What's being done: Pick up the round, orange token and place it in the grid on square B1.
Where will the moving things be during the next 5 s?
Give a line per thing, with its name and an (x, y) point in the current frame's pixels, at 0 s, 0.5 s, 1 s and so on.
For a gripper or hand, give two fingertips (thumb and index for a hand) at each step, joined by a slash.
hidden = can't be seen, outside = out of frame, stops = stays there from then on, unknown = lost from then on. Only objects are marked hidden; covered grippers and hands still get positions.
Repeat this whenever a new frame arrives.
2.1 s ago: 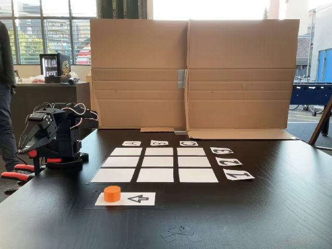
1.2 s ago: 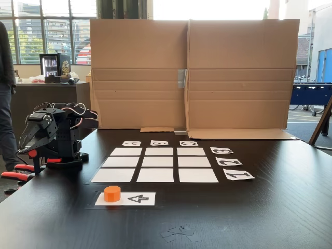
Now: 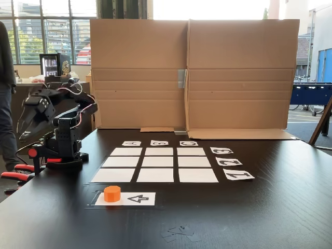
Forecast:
black robot gripper: (20, 140)/(19, 136) (35, 133)/(33, 101) (51, 126)/(47, 66) (63, 136)/(63, 75) (75, 151)/(80, 96) (86, 162)/(101, 115) (95, 169)/(122, 131) (96, 179)/(126, 142) (99, 185)/(127, 159) (104, 189)/(126, 180) (107, 192)/(124, 197)

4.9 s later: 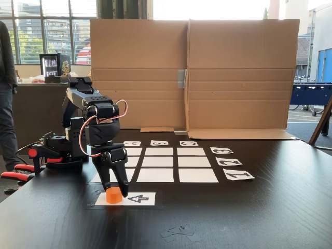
round orange token: (114, 195) (114, 194) (117, 165) (125, 147) (131, 149) (135, 160) (147, 165) (157, 168) (157, 169) stops
bicycle helmet: hidden hidden hidden hidden hidden hidden (4, 80) (3, 91) (12, 94) (21, 98) (30, 101)
black robot gripper: (107, 192)/(125, 197) (107, 190)/(120, 195) (109, 166)/(125, 163) (117, 149)/(133, 144) (124, 151)/(140, 147) (128, 161)/(143, 159) (140, 166)/(155, 163) (150, 170)/(165, 167) (128, 148)/(140, 124) (105, 126)/(115, 81) (83, 104)/(90, 38)
human hand: outside outside outside outside outside (1, 82)/(1, 85) outside (1, 65)/(1, 69) (12, 72)/(11, 75) (23, 78)/(21, 80) (34, 84)/(31, 86)

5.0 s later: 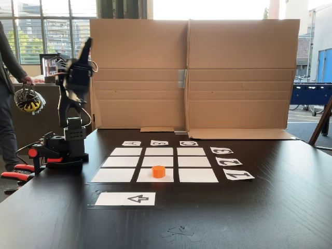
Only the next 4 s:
black robot gripper: (83, 104)/(90, 38) (64, 122)/(69, 77) (46, 139)/(48, 115) (27, 157)/(26, 154) (21, 153)/(22, 150) (18, 151)/(20, 149) (18, 151)/(20, 149) (19, 153)/(21, 150) (24, 158)/(24, 155)

